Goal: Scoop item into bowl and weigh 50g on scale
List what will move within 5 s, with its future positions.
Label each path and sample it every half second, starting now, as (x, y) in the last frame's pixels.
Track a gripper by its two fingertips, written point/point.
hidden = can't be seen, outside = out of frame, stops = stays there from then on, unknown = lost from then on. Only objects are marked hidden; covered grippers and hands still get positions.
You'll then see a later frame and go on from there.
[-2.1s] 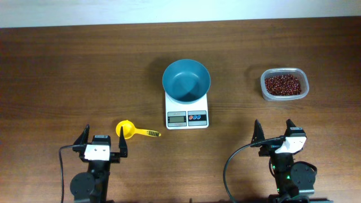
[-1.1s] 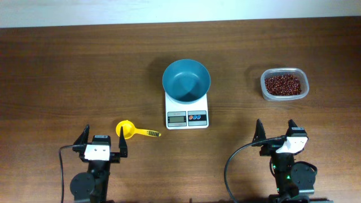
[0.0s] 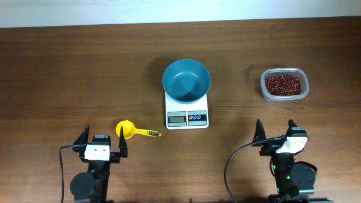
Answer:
left gripper: (88, 125)/(122, 126) (99, 123)/(122, 131) (117, 122)/(123, 139) (117, 117)/(120, 138) (109, 111)/(115, 134) (110, 109)/(117, 130) (115, 112)/(122, 129) (120, 114)/(126, 128) (119, 115)/(126, 128) (124, 116)/(129, 129) (121, 119)/(125, 128)

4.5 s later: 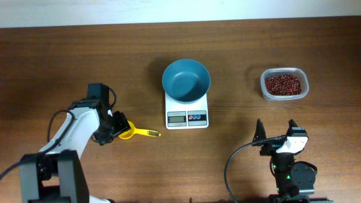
yellow measuring scoop: (135, 130) (134, 129) (132, 127) (141, 129) (152, 134) (161, 137) stops
left gripper: (124, 116)/(130, 129) (121, 119)/(125, 128) (116, 123)/(118, 131) (122, 128)/(124, 136) (133, 131)/(135, 138) (142, 133)/(143, 140) (142, 134)/(144, 141) (143, 136)/(145, 142) (144, 136)/(145, 142) stops
right gripper: (259, 119)/(291, 120) (259, 119)/(291, 120) (259, 119)/(291, 120) (248, 123)/(270, 125) (234, 129)/(245, 132) (220, 133)/(221, 137) (206, 134)/(207, 137) (192, 134)/(193, 138) (181, 132)/(182, 136) (174, 130)/(175, 134) (170, 130)/(170, 134)

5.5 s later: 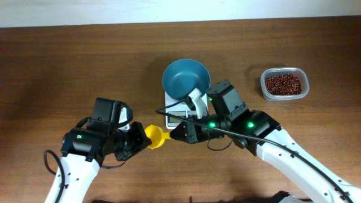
yellow measuring scoop: (164, 136) (164, 136) (165, 137) (165, 137) (177, 138) (192, 139) (207, 140) (274, 140) (278, 127) (275, 128) (278, 121)
left gripper: (148, 138)/(149, 143) (148, 138)/(150, 144) (149, 138)/(150, 144) (149, 139)/(151, 144) (147, 134)/(152, 140) (145, 127)/(153, 136) (143, 121)/(155, 131) (141, 120)/(154, 129) (141, 120)/(154, 129) (139, 119)/(151, 128) (138, 119)/(151, 127)
right gripper: (170, 134)/(170, 137) (170, 134)/(170, 137) (170, 134)/(171, 137) (170, 134)/(171, 138) (183, 136)/(183, 140) (198, 139)/(198, 142) (214, 142)/(213, 145) (280, 148)/(277, 150) (281, 133)/(278, 134) (279, 133)/(275, 135) (279, 120)/(276, 121)

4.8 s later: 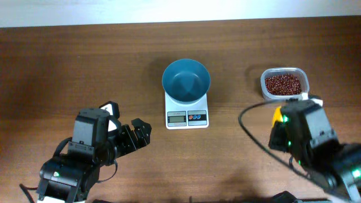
yellow measuring scoop: (280, 122) (275, 118) (271, 117) (275, 108) (278, 99) (282, 93) (286, 92) (290, 91) stops
left gripper: (138, 119)/(151, 127) (138, 119)/(151, 127) (138, 119)/(151, 127) (138, 119)/(151, 127) (138, 119)/(151, 127) (140, 120)/(151, 128) (146, 123)/(153, 130) (151, 126)/(155, 132) (174, 126)/(177, 130) (197, 124)/(199, 126) (200, 121)/(202, 122)
right gripper: (280, 122)/(277, 123) (278, 117)/(275, 118) (273, 112)/(270, 113) (276, 105)/(272, 106) (278, 97)/(275, 98) (281, 92)/(278, 93) (285, 89)/(282, 90) (289, 87)/(286, 87) stops

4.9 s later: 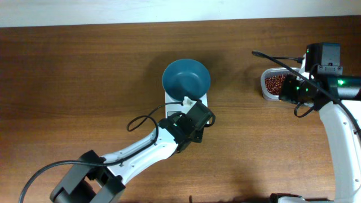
yellow measuring scoop: (289, 90) (289, 90) (289, 90) (289, 91) (289, 92) (289, 94) (288, 96) (287, 96) (286, 86) (288, 68) (290, 51)
left gripper: (200, 121)/(202, 123) (200, 118)/(202, 120) (200, 117)/(202, 119) (200, 117)/(202, 119) (200, 118)/(202, 119) (199, 119)/(201, 121) (198, 121)/(200, 123) (190, 120)/(192, 122) (154, 108)/(157, 111) (139, 105)/(141, 108) (155, 113)/(157, 117)
right gripper: (288, 84)/(285, 85) (288, 84)/(285, 85) (288, 84)/(285, 85) (288, 84)/(285, 85) (288, 85)/(285, 86) (288, 88)/(285, 89) (288, 91)/(285, 91) (288, 92)/(285, 92) (288, 85)/(284, 86) (290, 70)/(287, 71) (292, 55)/(288, 56)

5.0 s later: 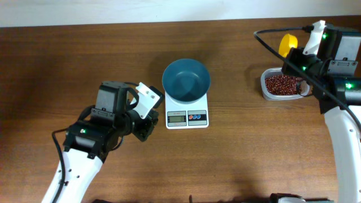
yellow measuring scoop: (290, 51) (286, 56) (283, 58) (282, 60) (282, 60) (282, 64) (282, 67) (282, 70) (286, 73) (289, 76) hidden
left gripper: (155, 113)/(157, 117) (152, 123)/(158, 128) (149, 140)/(157, 146) (134, 134)/(142, 138) (136, 133)/(144, 136) (136, 131)/(145, 134) (137, 128)/(145, 132) stops
right gripper: (292, 55)/(288, 56) (288, 59)/(285, 60) (286, 60)/(283, 61) (285, 63)/(282, 64) (285, 63)/(282, 64) (285, 66)/(282, 67) (285, 70)/(282, 71) (285, 73)/(282, 75) (288, 77)/(285, 78) (291, 80)/(288, 81) (292, 80)/(289, 82)

